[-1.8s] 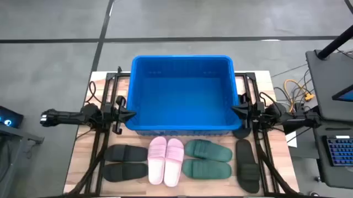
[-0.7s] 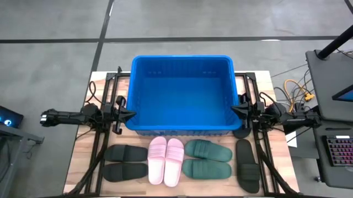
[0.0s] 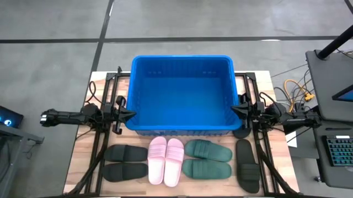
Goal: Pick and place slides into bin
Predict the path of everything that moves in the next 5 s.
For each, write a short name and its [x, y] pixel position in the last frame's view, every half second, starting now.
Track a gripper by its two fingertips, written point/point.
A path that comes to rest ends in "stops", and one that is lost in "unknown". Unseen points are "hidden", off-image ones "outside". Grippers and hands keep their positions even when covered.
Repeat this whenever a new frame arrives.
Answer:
robot's left gripper: [138, 115]/[138, 115] [138, 115]/[138, 115] [138, 115]/[138, 115] [138, 115]/[138, 115] [138, 115]/[138, 115] [132, 107]/[132, 107] [127, 96]/[127, 98] [124, 92]/[123, 96] [129, 94]/[128, 97] [126, 90]/[125, 95] [128, 89]/[127, 94]
robot's right gripper: [231, 107]/[231, 107] [231, 107]/[231, 107] [231, 107]/[231, 107] [231, 107]/[231, 107] [231, 107]/[231, 107] [243, 91]/[243, 91] [247, 86]/[246, 83] [244, 84]/[245, 79] [243, 89]/[243, 85] [250, 94]/[250, 90] [249, 104]/[251, 101]

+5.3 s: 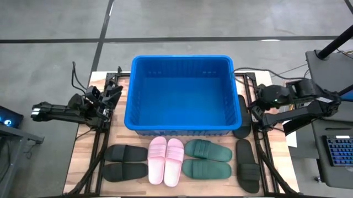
robot's left gripper: [129, 89]/[128, 94] [129, 88]/[128, 92] [131, 88]/[130, 92] [132, 88]/[132, 92] [133, 84]/[133, 88] [138, 86]/[138, 89] [141, 87]/[142, 91] stops
robot's right gripper: [246, 109]/[248, 106] [246, 117]/[248, 112] [249, 128]/[249, 125] [254, 139]/[254, 136] [258, 159]/[256, 153] [251, 162]/[249, 155] [249, 169]/[248, 163] [252, 173]/[251, 167] [253, 177]/[251, 172] [253, 176]/[252, 175] [255, 178]/[254, 177]

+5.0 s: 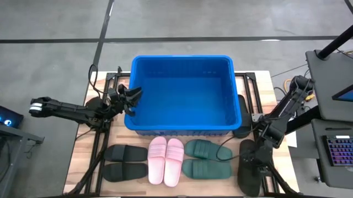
black slide sandal: [249, 168] [244, 168] [240, 147] [238, 120] [235, 97] [223, 96] [216, 95] [212, 96] [210, 97] [209, 96] [205, 95]
robot's left gripper: [141, 87]/[143, 91] [142, 87]/[143, 90] [144, 87]/[145, 91] [148, 90]/[148, 92] [156, 91]/[156, 96] [165, 93]/[165, 101] [173, 96]/[172, 103] [181, 96]/[181, 103] [186, 96]/[186, 101] [185, 96]/[185, 97] [181, 90]/[180, 91]
robot's right gripper: [255, 178]/[254, 177] [252, 177]/[252, 177] [245, 157]/[245, 157] [236, 126]/[236, 125] [228, 102]/[228, 102] [216, 102]/[216, 102] [206, 103]/[206, 103] [204, 105]/[204, 104] [203, 106]/[203, 106] [202, 106]/[203, 106] [203, 105]/[205, 102]

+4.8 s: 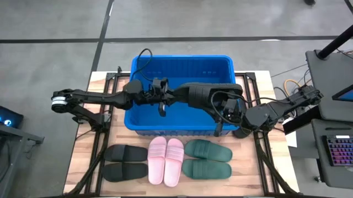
black slide sandal: [207, 95] [200, 96] [193, 97] [194, 100] [195, 102] [196, 102] [196, 105] [196, 105] [196, 105] [195, 107] [198, 102]
robot's left gripper: [183, 92]/[183, 93] [173, 85]/[173, 85] [170, 92]/[169, 92] [172, 96]/[172, 96] [172, 95]/[172, 95] [175, 95]/[175, 95] [176, 97]/[176, 97] [176, 96]/[176, 96] [176, 96]/[175, 96] [179, 86]/[176, 88] [175, 73]/[173, 74]
robot's right gripper: [202, 107]/[203, 105] [207, 103]/[209, 98] [209, 100]/[211, 93] [204, 105]/[205, 95] [199, 111]/[198, 102] [198, 108]/[196, 99] [198, 102]/[195, 94] [192, 103]/[190, 96] [190, 99]/[190, 99] [192, 94]/[192, 94] [195, 90]/[195, 89]

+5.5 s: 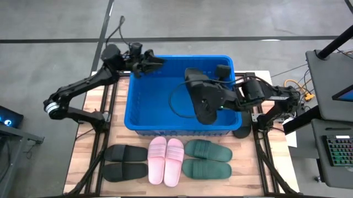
black slide sandal: [201, 96] [201, 93] [200, 89] [205, 88] [211, 88] [211, 91] [213, 95] stops
robot's left gripper: [163, 60]/[160, 65] [141, 59]/[136, 66] [142, 63]/[137, 69] [142, 61]/[138, 67] [144, 59]/[140, 65] [144, 58]/[141, 64] [145, 58]/[142, 63] [146, 58]/[143, 63] [147, 58]/[144, 63] [149, 58]/[147, 63] [150, 58]/[147, 63]
robot's right gripper: [203, 81]/[203, 81] [204, 78]/[204, 78] [200, 75]/[200, 75] [209, 77]/[209, 77] [213, 77]/[213, 77] [212, 81]/[212, 81] [213, 85]/[213, 85] [215, 83]/[215, 83] [216, 79]/[216, 79] [214, 82]/[214, 82] [214, 82]/[214, 82]

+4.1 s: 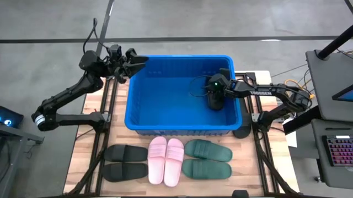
robot's left gripper: [148, 58]/[145, 63] [150, 58]/[147, 63] [150, 58]/[147, 63] [150, 58]/[147, 63] [150, 58]/[147, 63] [150, 58]/[147, 64] [150, 59]/[147, 64] [154, 60]/[151, 65] [160, 62]/[158, 66] stops
robot's right gripper: [215, 79]/[215, 79] [214, 82]/[214, 82] [214, 82]/[214, 82] [214, 84]/[214, 81] [213, 86]/[214, 81] [214, 87]/[215, 82] [204, 78]/[206, 74] [219, 76]/[221, 72] [231, 94]/[233, 90] [243, 109]/[244, 106] [246, 121]/[247, 119]

